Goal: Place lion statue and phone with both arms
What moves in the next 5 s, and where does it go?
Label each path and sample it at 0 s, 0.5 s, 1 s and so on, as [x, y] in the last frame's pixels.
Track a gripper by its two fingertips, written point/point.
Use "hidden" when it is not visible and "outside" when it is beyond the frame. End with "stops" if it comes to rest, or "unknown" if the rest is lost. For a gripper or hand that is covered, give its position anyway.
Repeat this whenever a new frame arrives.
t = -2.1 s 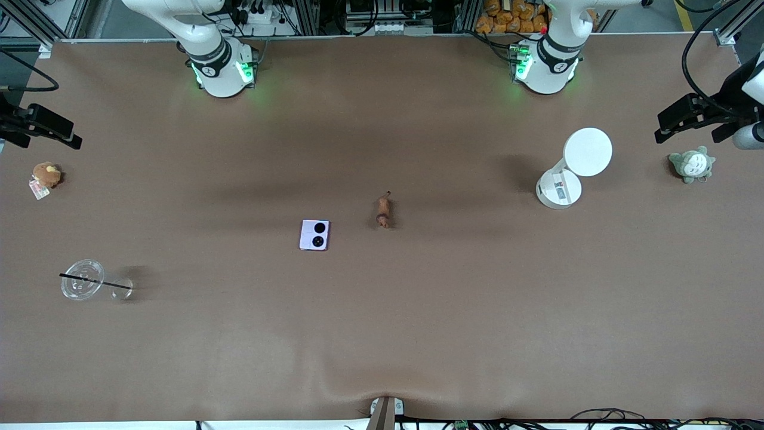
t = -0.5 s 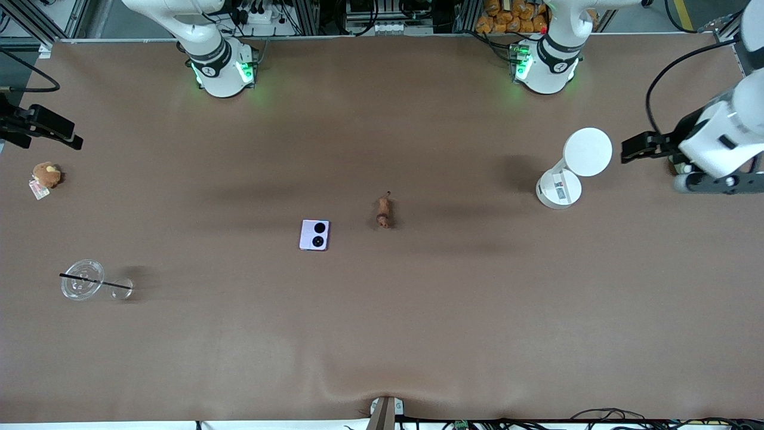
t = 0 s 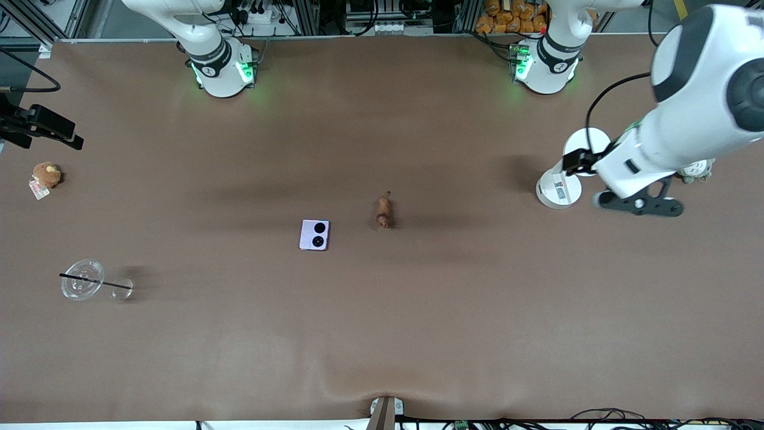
robot's left gripper: [569, 174]/[614, 179] [497, 192]/[540, 195] [430, 204]/[469, 203] [378, 205]/[413, 202] [365, 209]/[398, 208] [369, 211]/[398, 210] [372, 212]/[390, 212] [380, 213]/[392, 212] [428, 207]/[441, 206] [471, 194]/[484, 194] [503, 198]/[515, 199]
robot's right gripper: [33, 144]/[81, 145] [33, 145]/[81, 146] [34, 145]/[81, 146] [34, 145]/[82, 146] [53, 145]/[100, 148] [113, 159]/[158, 166] [167, 189]/[208, 192] [211, 215]/[250, 215] [243, 233]/[280, 232] [278, 240]/[312, 240] [293, 241]/[325, 242]

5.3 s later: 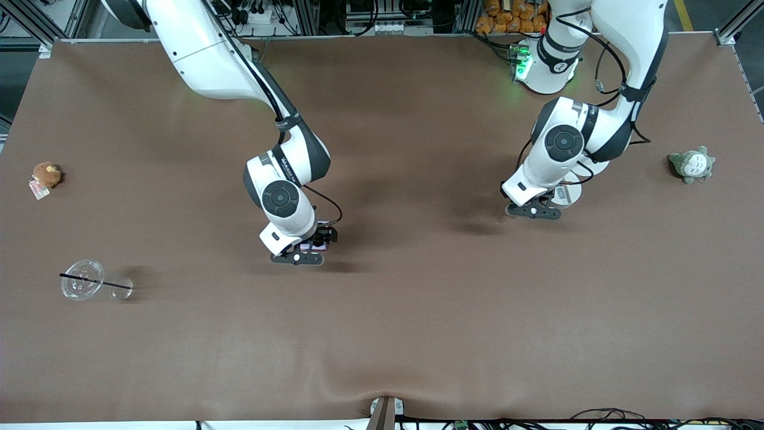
lilac flip phone: [314, 234] [314, 234] [314, 234] [307, 240] [278, 263] [212, 282] [163, 290] [157, 285] [161, 288] stops
robot's left gripper: [513, 201]/[525, 202] [510, 199]/[521, 200] [500, 201]/[529, 205] [507, 208]/[544, 212] [550, 215]/[596, 214] [598, 190]/[648, 188] [657, 163]/[708, 157] [654, 121]/[709, 120] [670, 123]/[729, 128] [676, 134]/[734, 138] [677, 133]/[735, 137]
robot's right gripper: [296, 239]/[327, 240] [296, 237]/[327, 239] [298, 238]/[328, 241] [301, 239]/[327, 242] [279, 258]/[305, 263] [182, 297]/[213, 300] [143, 297]/[173, 297] [141, 291]/[170, 293] [146, 294]/[174, 296] [144, 296]/[173, 298] [141, 301]/[174, 303]

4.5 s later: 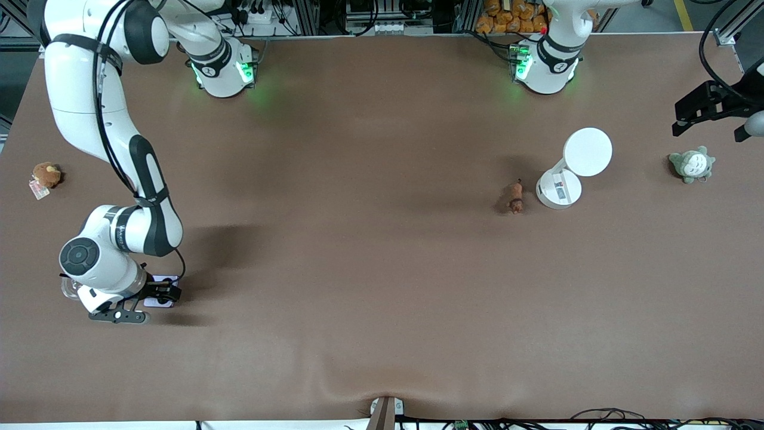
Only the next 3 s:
robot's right gripper: [143, 296]/[174, 298] [141, 302]/[174, 303] [131, 292]/[166, 293] [101, 250]/[140, 250] [74, 200]/[115, 200] [47, 161]/[92, 161] [29, 145]/[76, 145]

